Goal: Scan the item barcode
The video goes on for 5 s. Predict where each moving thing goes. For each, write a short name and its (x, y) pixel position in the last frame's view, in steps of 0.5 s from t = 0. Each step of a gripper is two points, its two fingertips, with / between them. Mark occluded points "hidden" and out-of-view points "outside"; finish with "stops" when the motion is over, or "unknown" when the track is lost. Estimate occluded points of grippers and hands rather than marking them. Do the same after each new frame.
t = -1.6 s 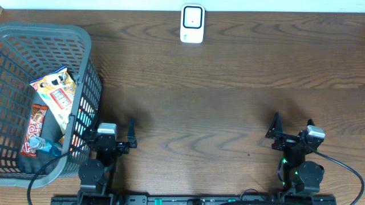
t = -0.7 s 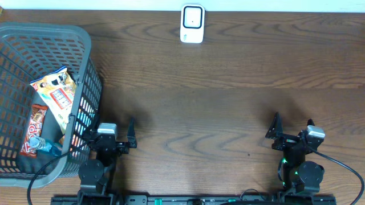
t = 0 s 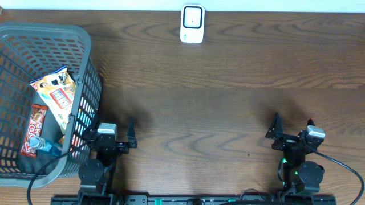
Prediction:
robot's left gripper: (100, 115)/(130, 118) (100, 115)/(131, 118) (100, 115)/(131, 118) (100, 115)/(131, 118) (102, 115)/(133, 118) (118, 114)/(146, 124) (103, 108)/(137, 125) (94, 77)/(131, 97) (81, 27)/(123, 35) (20, 57)/(68, 50) outside/(34, 60)

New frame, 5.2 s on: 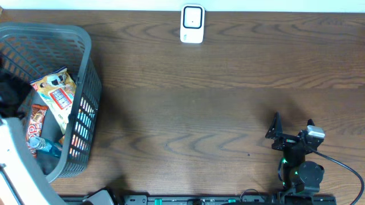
blue mouthwash bottle: (46, 146) (46, 146) (46, 146) (46, 146) (46, 146) (46, 146) (47, 145) (43, 129) (45, 89) (104, 71) (166, 83)
robot's left gripper: outside/(9, 91) (14, 154)/(28, 121) (30, 158)/(44, 128) (35, 159)/(49, 130) (34, 158)/(48, 128) (36, 157)/(49, 128) (40, 149)/(47, 136) (33, 133)/(37, 121) (16, 92)/(18, 80) (95, 68)/(99, 59) (164, 80)/(174, 76)

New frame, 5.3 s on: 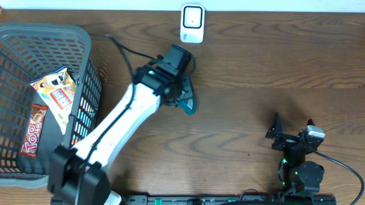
blue mouthwash bottle: (185, 96) (174, 99) stops
yellow and white snack bag: (59, 97) (59, 97) (59, 97) (59, 97) (59, 97) (59, 97) (59, 97) (59, 97) (60, 97) (52, 95) (37, 79)
small orange packet: (71, 148) (71, 148) (71, 148) (71, 148) (71, 148) (71, 148) (71, 148) (71, 148) (71, 148) (68, 152) (55, 160)
robot's left gripper: (177, 92)/(187, 90) (167, 95)/(177, 92) (163, 97)/(173, 89) (157, 101)/(176, 84) (156, 85)/(180, 70) (58, 60)/(89, 36) (14, 101)/(33, 71) (43, 111)/(63, 91) (57, 109)/(70, 98) (51, 101)/(53, 100) (11, 79)/(13, 77)

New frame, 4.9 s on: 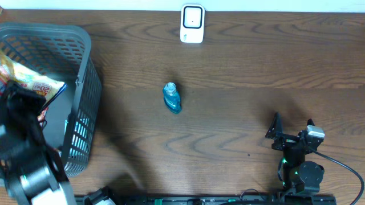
yellow and white snack bag: (26, 83) (83, 60) (193, 71) (219, 100) (216, 112) stops
robot's left gripper: (9, 84)/(11, 82) (97, 61)/(99, 61) (197, 68)/(199, 68) (215, 101)/(216, 101) (208, 112)/(218, 114) (202, 110)/(226, 116) (193, 101)/(223, 110) (75, 53)/(114, 40) (22, 115)/(38, 83) (61, 142)/(69, 114) (69, 145)/(72, 117)

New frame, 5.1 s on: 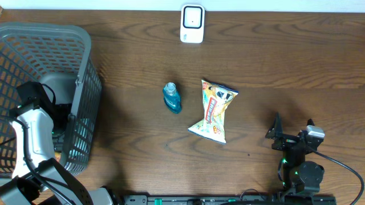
light teal wipes pack: (72, 130) (71, 131) (70, 131) (56, 125) (29, 115) (74, 114) (119, 112) (161, 118) (184, 131) (179, 136) (179, 137)
robot's left gripper: (68, 143)/(71, 116) (70, 143)/(73, 118) (75, 135)/(75, 134) (50, 117)/(50, 116) (25, 112)/(25, 110) (72, 94)/(72, 93) (120, 108)/(121, 107) (163, 115)/(164, 114) (182, 125)/(183, 124) (181, 134)/(190, 133) (171, 124)/(197, 124)

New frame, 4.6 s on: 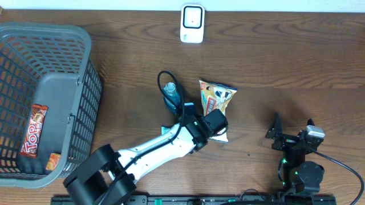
small orange packet: (54, 162) hidden hidden (54, 162) hidden hidden hidden (42, 108) (62, 94) (130, 88) (209, 92)
robot's left gripper: (179, 133)/(191, 132) (166, 120)/(194, 119) (92, 93)/(126, 80) (26, 116)/(46, 86) (46, 139)/(58, 116) (58, 162)/(67, 140) (59, 158)/(59, 157) (39, 123)/(39, 122) (48, 81)/(48, 80) (131, 72)/(132, 72) (221, 102)/(222, 102)

